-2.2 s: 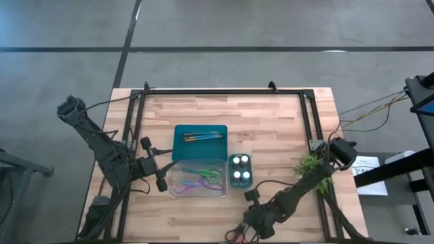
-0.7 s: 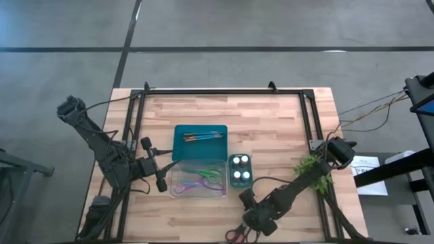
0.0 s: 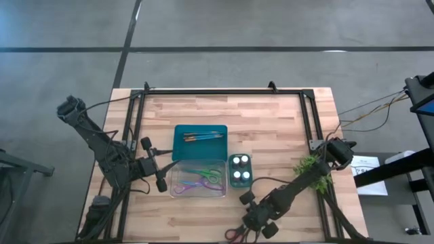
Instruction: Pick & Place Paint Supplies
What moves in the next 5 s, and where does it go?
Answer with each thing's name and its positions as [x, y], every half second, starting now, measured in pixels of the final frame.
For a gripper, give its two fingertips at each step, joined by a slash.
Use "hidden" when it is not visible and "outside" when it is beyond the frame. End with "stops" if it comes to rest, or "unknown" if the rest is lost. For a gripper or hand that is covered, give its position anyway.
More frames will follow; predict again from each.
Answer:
red and black scissors: [242, 230] [244, 226] [244, 220] stops
robot's right gripper: [252, 221]/[251, 218] [254, 217]/[253, 216] [253, 212]/[253, 212] [252, 211]/[252, 211] [250, 217]/[248, 214] [249, 225]/[242, 216] [245, 234]/[241, 230] [243, 239]/[240, 237] [241, 235]/[239, 233] stops

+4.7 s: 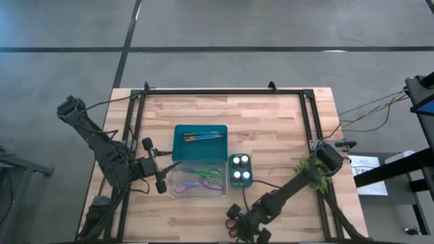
red and black scissors: [243, 220] [243, 217] [242, 215] [232, 206] [216, 192] [199, 182] [193, 178] [194, 171] [197, 172] stops
robot's right gripper: [242, 235]/[239, 233] [241, 232]/[240, 232] [243, 229]/[242, 229] [236, 222]/[236, 222] [213, 209]/[213, 208] [191, 194]/[191, 193] [186, 188]/[186, 188] [187, 183]/[186, 181] [189, 184]/[186, 178] [211, 199]/[208, 192] [237, 199]/[234, 190]

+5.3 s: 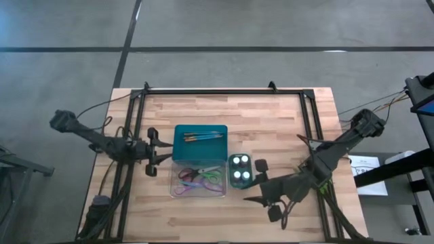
robot's right gripper: [244, 198]/[242, 189] [250, 202]/[248, 193] [262, 203]/[261, 193] [268, 204]/[268, 194] [266, 214]/[262, 205] [273, 192]/[268, 185] [284, 186]/[279, 180] [283, 181]/[279, 175] [284, 171]/[281, 165] [285, 176]/[281, 170] [277, 156]/[275, 150]

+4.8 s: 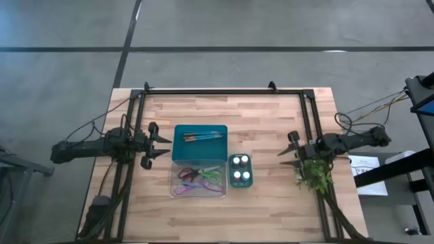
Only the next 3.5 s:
robot's right gripper: [280, 164]/[277, 157] [275, 150]/[274, 144] stops

